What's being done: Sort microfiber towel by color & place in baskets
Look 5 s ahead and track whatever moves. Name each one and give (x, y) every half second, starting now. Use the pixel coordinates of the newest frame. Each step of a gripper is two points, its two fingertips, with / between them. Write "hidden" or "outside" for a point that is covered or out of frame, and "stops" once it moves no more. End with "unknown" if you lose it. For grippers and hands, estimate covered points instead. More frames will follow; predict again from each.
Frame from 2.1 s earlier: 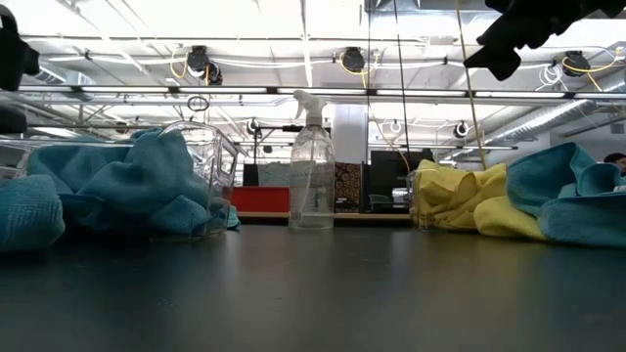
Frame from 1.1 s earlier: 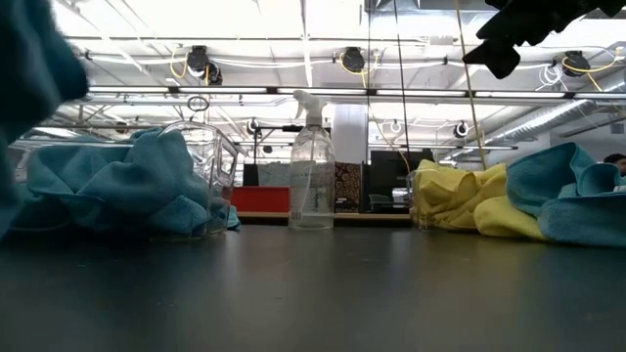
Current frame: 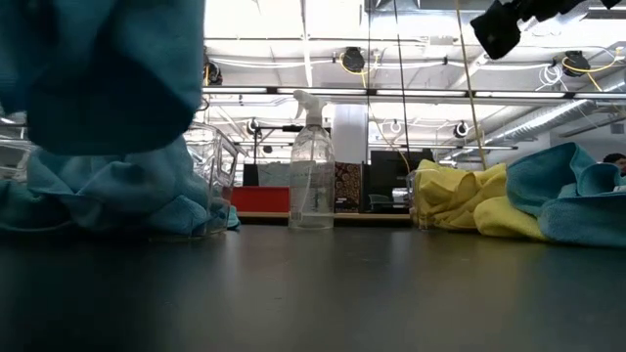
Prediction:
blue microfiber towel: (103, 64) (159, 49) (240, 44) (305, 39) (326, 39) (352, 44) (365, 55) (403, 53) (433, 28) (439, 24) (445, 21)
right gripper: (469, 23)/(494, 2) (446, 10)/(460, 0) (402, 0)/(416, 0) (358, 0)/(367, 0) (337, 0)/(342, 0) (337, 0)/(340, 0) (342, 2)/(343, 0) (362, 0)/(363, 0) outside outside outside

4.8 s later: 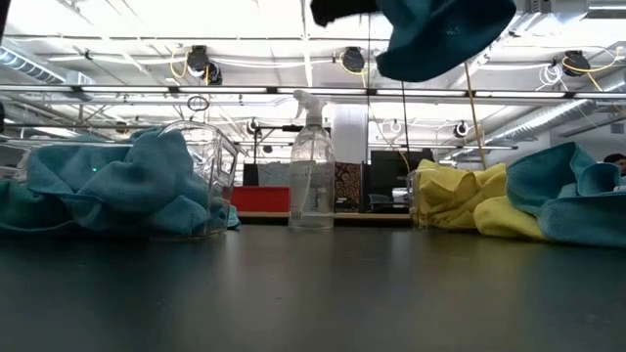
blue microfiber towel: (442, 22) (448, 21) (455, 20) (450, 41) (377, 41) (308, 37) (276, 74) (246, 52) (190, 84) (129, 135) (119, 161)
left gripper: (401, 8)/(396, 0) (425, 4)/(421, 0) (450, 0)/(445, 0) (445, 14)/(445, 2) (383, 31)/(385, 23) (309, 38)/(313, 32) (268, 76)/(273, 72) (235, 56)/(242, 52) (162, 89)/(169, 86) (78, 139)/(86, 137) (68, 194)/(78, 194)
right gripper: outside outside outside outside outside outside (444, 8)/(465, 0) (457, 40)/(479, 3) (451, 46)/(470, 2) (439, 43)/(456, 0) (412, 33)/(425, 0)

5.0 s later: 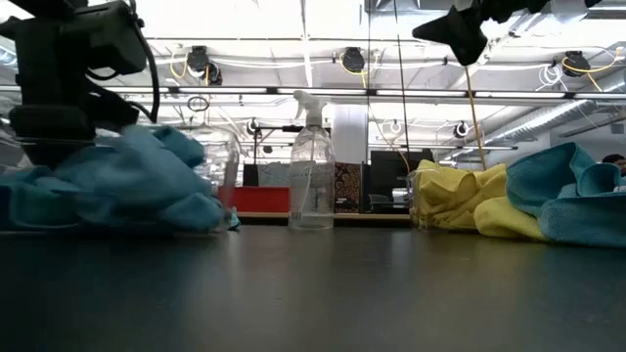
blue microfiber towel: (119, 161) (125, 154) (123, 146) (121, 147) (120, 149) (119, 151) (110, 151) (103, 151) stops
left gripper: (68, 194)/(78, 194) (57, 180)/(72, 178) (78, 115)/(98, 110) (130, 103)/(136, 101) (136, 130)/(143, 128) (143, 156)/(151, 154) (163, 128)/(170, 126) (175, 113)/(182, 111) (156, 152)/(165, 150) (157, 180)/(168, 178) (170, 200)/(184, 198)
right gripper: (412, 33)/(425, 0) (408, 15)/(419, 0) (408, 15)/(419, 0) (405, 32)/(415, 0) (404, 37)/(412, 6) (403, 42)/(409, 12) (402, 43)/(408, 12) (401, 43)/(407, 12) (403, 42)/(408, 7) (404, 42)/(410, 4) (406, 44)/(413, 3)

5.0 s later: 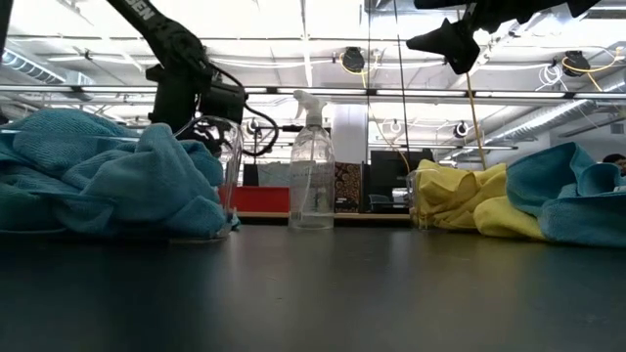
yellow microfiber towel: hidden hidden (223, 142) (261, 118) (300, 94) (329, 73) (325, 65) (325, 59) (334, 58) (346, 57) (374, 54)
left gripper: (170, 200)/(184, 198) (184, 186)/(190, 184) (220, 116)/(225, 114) (257, 75)/(263, 74) (293, 33)/(300, 33) outside outside outside outside (337, 10)/(347, 0) (336, 39)/(346, 27)
right gripper: (406, 44)/(413, 3) (403, 42)/(410, 3) (398, 39)/(401, 7) (381, 45)/(382, 14) (365, 52)/(363, 21) (349, 58)/(345, 28) (343, 52)/(334, 20) (341, 45)/(333, 15) (342, 37)/(336, 14) (344, 27)/(341, 14) (373, 18)/(371, 9)

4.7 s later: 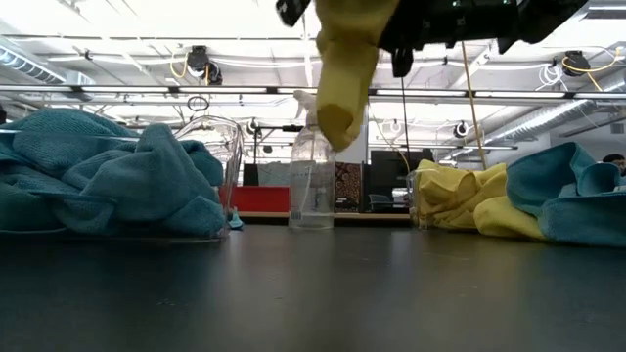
yellow microfiber towel: (350, 57) (390, 52) (437, 55) (470, 90) (475, 132) (476, 164) (473, 182) (475, 190) (476, 183) (477, 175) (477, 174)
left gripper: (337, 10)/(347, 0) (335, 59)/(345, 46) (330, 104)/(338, 87) (320, 117)/(329, 100) (318, 122)/(327, 107) (317, 124)/(327, 110) (319, 120)/(330, 102) (322, 113)/(333, 95) (317, 85)/(326, 63) (312, 57)/(320, 31) (311, 50)/(319, 23)
right gripper: (344, 23)/(342, 14) (392, 14)/(391, 6) (440, 7)/(439, 0) (471, 31)/(469, 24) (477, 78)/(473, 72) (489, 137)/(483, 133) (489, 186)/(483, 184) (497, 203)/(489, 201) (505, 181)/(494, 177) (513, 158)/(498, 153) (488, 113)/(475, 100)

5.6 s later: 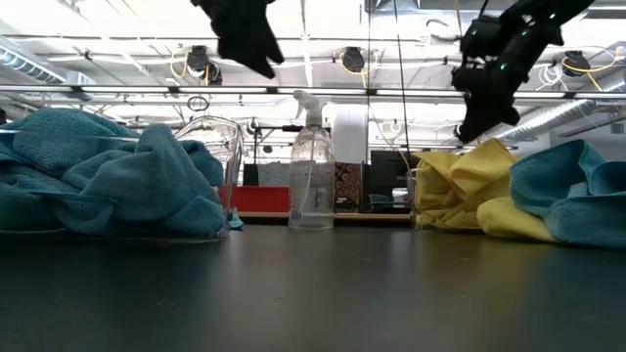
yellow microfiber towel: (477, 174) (473, 180) (471, 188) (473, 184) stops
teal microfiber towel: (201, 213) (201, 213) (201, 213) (201, 213) (201, 213) (207, 205) (226, 165) (245, 125) (298, 83) (347, 51) (321, 29)
left gripper: (274, 78)/(283, 62) (229, 113)/(239, 108) (172, 176)/(190, 172) (158, 196)/(181, 192) (167, 208)/(184, 205) (182, 201)/(190, 198) (213, 137)/(220, 135) (245, 74)/(250, 71) (292, 21)/(298, 20) (333, 0)/(339, 0) outside
right gripper: (465, 143)/(459, 137) (481, 182)/(475, 180) (473, 198)/(468, 196) (478, 180)/(471, 177) (471, 118)/(463, 110) (462, 57)/(458, 47) (446, 32)/(446, 24) (429, 7)/(435, 0) (401, 2)/(405, 0) outside (360, 18)/(366, 0)

